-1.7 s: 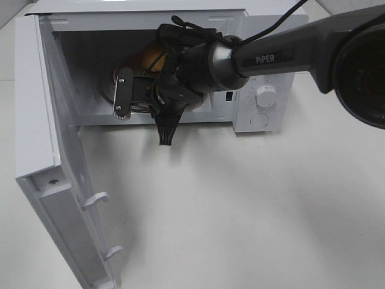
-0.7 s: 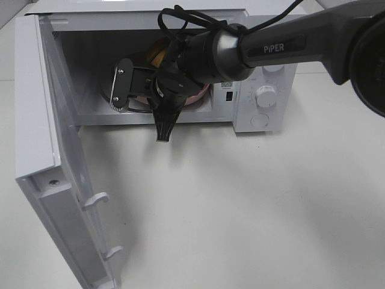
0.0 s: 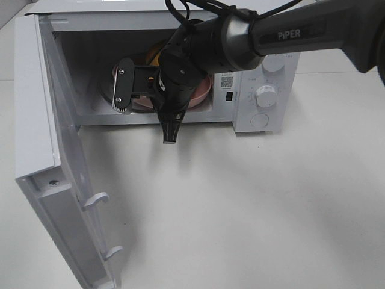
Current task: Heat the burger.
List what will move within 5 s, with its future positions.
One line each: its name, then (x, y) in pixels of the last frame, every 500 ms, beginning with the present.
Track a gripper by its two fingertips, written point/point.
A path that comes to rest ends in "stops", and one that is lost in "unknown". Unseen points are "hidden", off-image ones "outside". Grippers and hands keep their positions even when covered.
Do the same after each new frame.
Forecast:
pink plate: (164, 82) (161, 98) (163, 116) (200, 138) (232, 160) (285, 150) (338, 141) (359, 153) (369, 167) (372, 169) (367, 171)
burger: (171, 64) (171, 78) (173, 93) (210, 116) (242, 136) (301, 130) (360, 125) (376, 139) (381, 156) (381, 160) (376, 162)
right gripper: (168, 95)/(168, 108) (179, 112)/(181, 125) (194, 131)/(197, 144) (238, 155)/(242, 169) (279, 178)/(283, 191) (320, 172)/(321, 187) (362, 167)/(359, 182) (359, 175)/(353, 189) (348, 184)/(340, 197) (347, 183)/(338, 197) (337, 184)/(325, 197)

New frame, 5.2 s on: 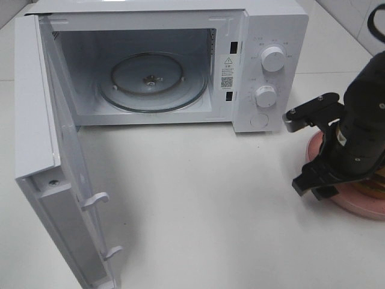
white microwave door: (61, 146) (61, 146) (61, 146) (61, 146) (61, 146) (61, 146) (61, 146) (61, 146) (67, 144) (102, 123) (129, 92)
left gripper: outside outside outside outside outside outside outside outside (26, 122)/(22, 111) (74, 116)/(65, 106) (118, 98)/(111, 92)
right gripper: (333, 184)/(319, 196) (347, 153)/(298, 167) (372, 132)/(360, 133) outside outside outside outside outside outside outside outside

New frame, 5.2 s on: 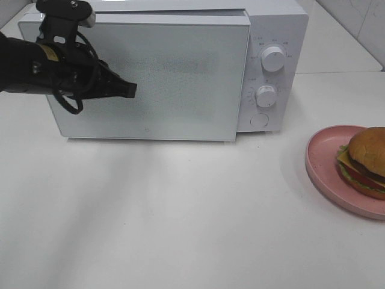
left gripper: (136, 91)/(129, 86) (171, 81)/(164, 75) (205, 70)/(199, 65) (210, 60)/(206, 53) (98, 47)/(98, 40) (8, 37)/(12, 30) outside outside outside outside outside

